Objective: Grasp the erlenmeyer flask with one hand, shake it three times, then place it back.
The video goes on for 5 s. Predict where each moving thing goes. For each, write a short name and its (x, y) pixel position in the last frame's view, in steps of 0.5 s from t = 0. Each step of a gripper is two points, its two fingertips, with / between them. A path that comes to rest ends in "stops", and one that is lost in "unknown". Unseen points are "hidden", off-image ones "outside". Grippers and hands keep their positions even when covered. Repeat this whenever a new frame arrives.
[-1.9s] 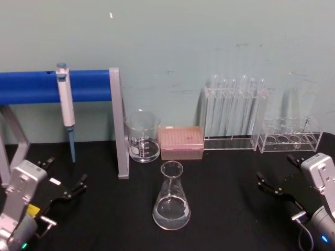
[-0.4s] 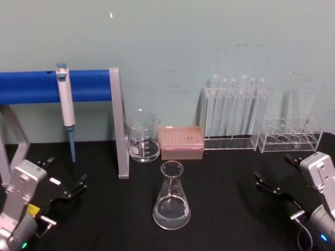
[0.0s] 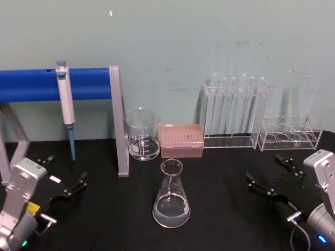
robot's right gripper: (250, 180)/(278, 163) (224, 190)/(248, 169) (200, 198)/(221, 174) (190, 200)/(209, 175) (183, 197)/(201, 172) (175, 194)/(193, 169) (170, 190)/(189, 166) (166, 188)/(184, 164) (163, 188)/(181, 164) stops

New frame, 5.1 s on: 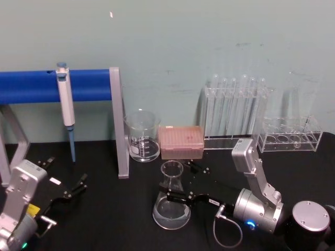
glass erlenmeyer flask: (172, 198) (172, 197) (173, 196) (174, 192) (184, 172) (199, 159) (198, 164) (197, 168) (192, 175) (176, 187) (184, 178)
robot's right gripper: (163, 187)/(180, 165) (167, 182)/(176, 170) (168, 181)/(176, 170) (168, 180)/(177, 169) (183, 154)/(193, 145) (203, 142)/(215, 134) (209, 145)/(222, 138) (207, 147)/(220, 139) (188, 160)/(199, 150) (170, 174)/(181, 162) (181, 162)/(192, 152)

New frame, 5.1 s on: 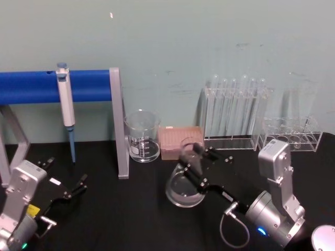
glass erlenmeyer flask: (187, 175) (222, 159) (251, 153) (243, 156) (213, 165) (191, 173) (192, 172) (213, 162) (233, 152) (235, 153) (236, 154)
robot's right gripper: (185, 159)/(197, 149) (223, 140)/(237, 133) (255, 134)/(270, 130) (242, 138)/(257, 133) (209, 148)/(222, 140) (185, 159)/(197, 149) (185, 157)/(197, 148) (206, 147)/(219, 139) (234, 137)/(248, 131) (254, 135)/(269, 131) (253, 136)/(268, 131)

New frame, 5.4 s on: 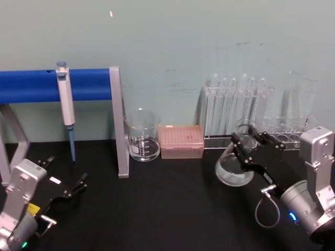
glass erlenmeyer flask: (238, 155) (209, 164) (191, 173) (187, 175) (185, 176) (183, 178) (182, 181) (181, 185) (180, 189) (178, 192) (177, 193)
robot's right gripper: (236, 139)/(250, 133) (207, 148)/(219, 140) (189, 157)/(200, 147) (184, 160)/(195, 150) (183, 158)/(193, 148) (181, 161)/(191, 151) (179, 164)/(189, 154) (177, 169)/(186, 159) (174, 174)/(184, 163) (172, 177)/(181, 167) (171, 179)/(180, 168)

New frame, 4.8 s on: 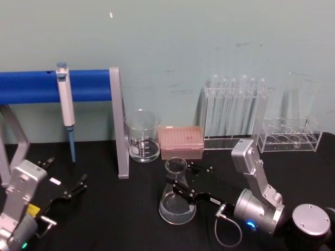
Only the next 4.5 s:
robot's right gripper: (171, 178)/(180, 168) (171, 179)/(180, 169) (172, 180)/(180, 169) (169, 185)/(183, 168) (167, 187)/(186, 164) (167, 187)/(187, 164) (179, 195)/(198, 171) (211, 189)/(233, 169) (229, 165)/(256, 152) (230, 167)/(259, 156)

